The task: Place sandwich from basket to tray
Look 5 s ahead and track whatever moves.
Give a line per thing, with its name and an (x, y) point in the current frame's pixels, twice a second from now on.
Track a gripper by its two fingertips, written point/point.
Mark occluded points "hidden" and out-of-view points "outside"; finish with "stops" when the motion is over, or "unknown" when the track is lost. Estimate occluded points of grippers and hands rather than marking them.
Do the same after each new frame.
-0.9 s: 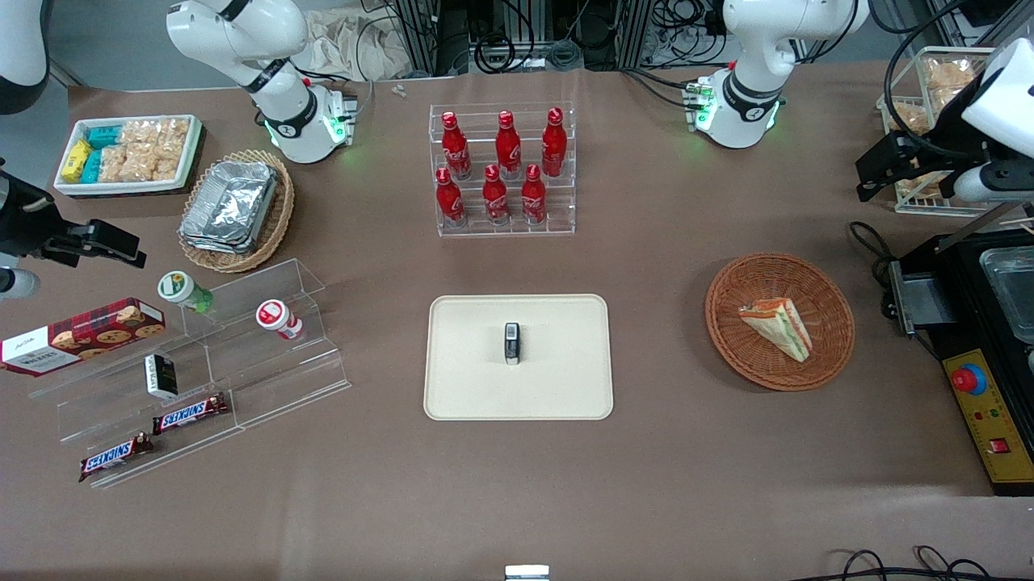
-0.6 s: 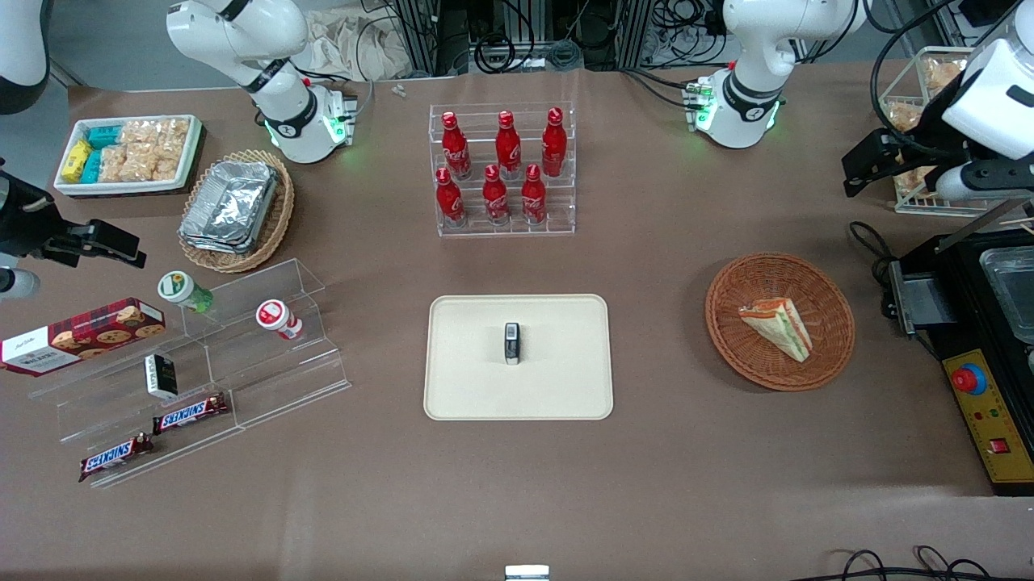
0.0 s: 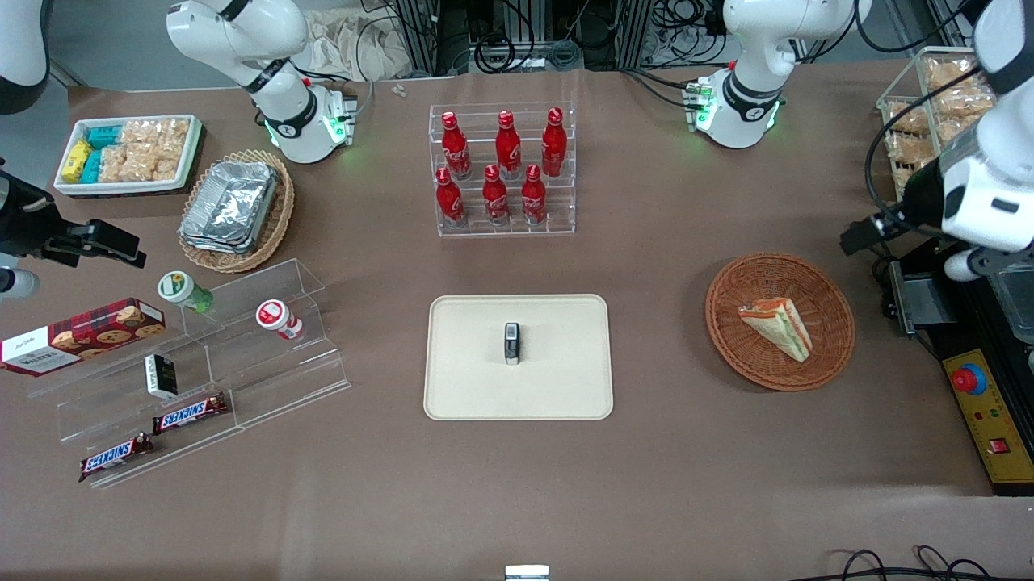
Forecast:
wrapped triangular sandwich: (779, 326) (779, 326) (779, 326) (779, 326) (781, 323) (799, 298) (750, 288) (650, 307) (596, 337) (582, 350) (578, 350)
gripper: (846, 249)/(902, 226) (798, 300)/(831, 268) (788, 315)/(813, 281) (778, 330)/(801, 297) (769, 333)/(785, 311) (785, 315)/(793, 306) (762, 271)/(772, 267) (627, 281)/(637, 282) (583, 318)/(593, 319) (575, 338)/(584, 339) (558, 339)/(595, 342)

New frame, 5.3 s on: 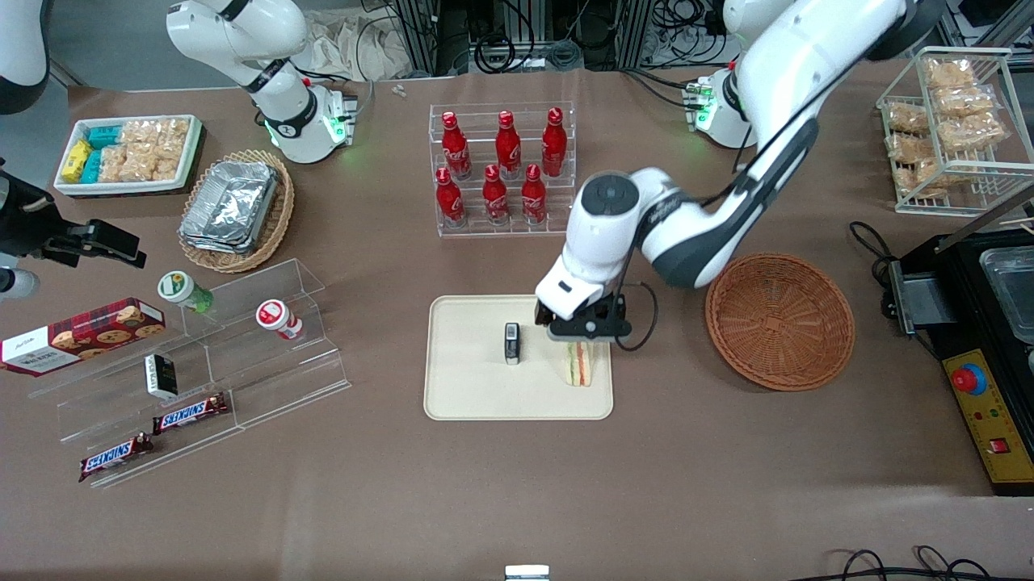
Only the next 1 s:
gripper: (550, 332)/(598, 331) (594, 276)/(649, 273) (746, 239)/(811, 235)

